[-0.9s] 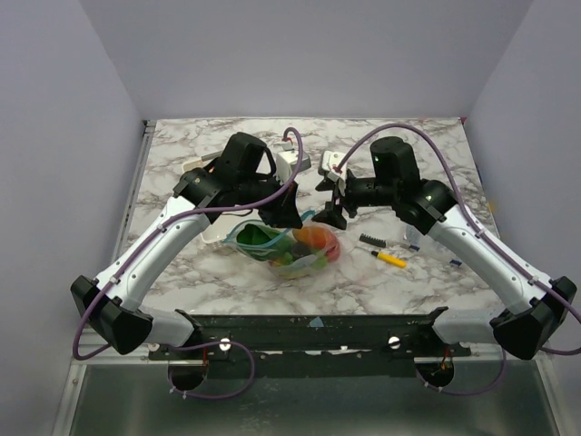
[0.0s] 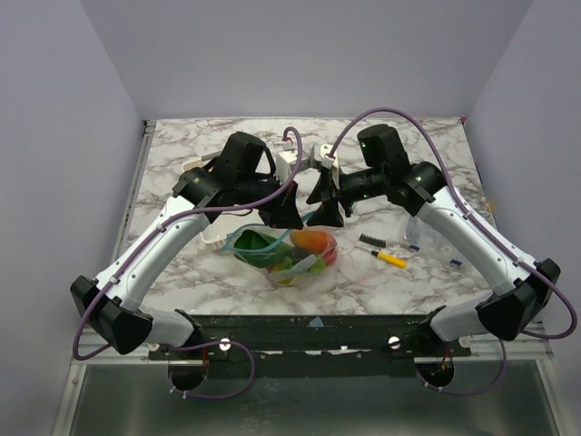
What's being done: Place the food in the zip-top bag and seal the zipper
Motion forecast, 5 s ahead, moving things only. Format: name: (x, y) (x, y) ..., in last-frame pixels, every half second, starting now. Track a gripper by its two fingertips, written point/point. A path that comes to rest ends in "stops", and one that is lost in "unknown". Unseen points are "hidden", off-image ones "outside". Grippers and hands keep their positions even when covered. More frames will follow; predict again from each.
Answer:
clear zip-top bag with blue zipper: (286, 253) (284, 253) (287, 253) (288, 253) (286, 253) (290, 241) (298, 233) (309, 226) (314, 225) (348, 269) (361, 284)
green and white bok choy: (269, 253) (267, 254) (269, 253) (271, 253) (271, 256) (280, 248) (292, 240) (304, 230) (310, 231) (342, 272) (355, 287)
orange-red mango: (310, 240) (308, 242) (311, 241) (312, 240) (311, 234) (310, 219) (314, 212) (325, 208) (331, 209) (362, 245) (375, 258)
red pomegranate: hidden hidden hidden hidden (278, 276) (289, 264) (289, 262) (295, 255) (298, 254) (314, 266) (322, 272)
pink-red peach: (328, 254) (325, 256) (329, 256) (330, 255) (326, 246) (325, 224) hidden hidden hidden (350, 235) (351, 239)
dark avocado: (300, 255) (297, 257) (300, 256) (302, 255) (303, 251) (305, 236) hidden hidden hidden (360, 274) (364, 277)
robot's left gripper: (303, 224)/(303, 225) (300, 227)/(301, 227) (304, 224)/(304, 225) (304, 224)/(305, 225) (305, 223)/(305, 224) (304, 209)/(304, 210) (300, 210)/(300, 211) (296, 215)/(297, 216) (292, 218)/(294, 219) (262, 193)/(279, 204) (310, 250)/(322, 256)
robot's right gripper: (306, 224)/(306, 205) (306, 224)/(304, 210) (308, 230)/(307, 214) (305, 227)/(304, 217) (305, 219)/(305, 219) (312, 197)/(312, 196) (329, 183)/(329, 183) (352, 175)/(353, 175) (370, 169)/(370, 169) (380, 160)/(381, 160) (358, 176)/(386, 180)

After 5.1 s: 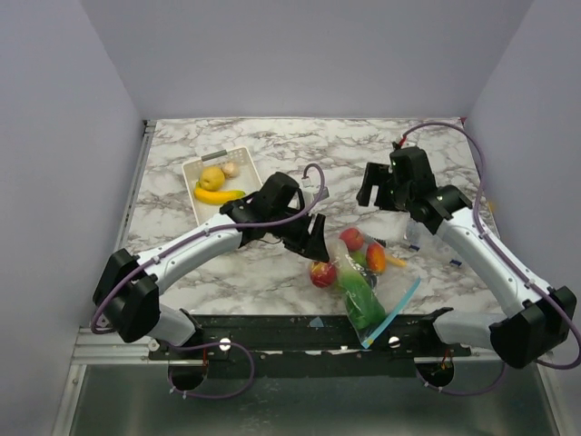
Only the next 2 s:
clear zip-top bag with blue zipper: (362, 284) (362, 284) (354, 273) (341, 257) (329, 240)
green and white bok choy: (356, 287) (356, 287) (346, 275) (330, 258) (315, 240)
orange-red mango: (376, 258) (376, 258) (372, 253) (363, 245) (354, 236)
red pomegranate: (322, 272) (322, 272) (316, 258) (306, 236) (297, 215)
pink-red peach: (351, 240) (351, 240) (348, 231) (344, 218) (340, 205)
dark avocado: (366, 278) (366, 278) (358, 269) (347, 256) (335, 243)
robot's left gripper: (317, 253)/(328, 258) (322, 252)/(329, 256) (311, 238)/(311, 238) (304, 198)/(314, 201) (240, 155)/(275, 169)
robot's right gripper: (359, 195)/(389, 200) (368, 214)/(398, 218) (370, 217)/(400, 221) (378, 210)/(408, 215) (404, 186)/(439, 190)

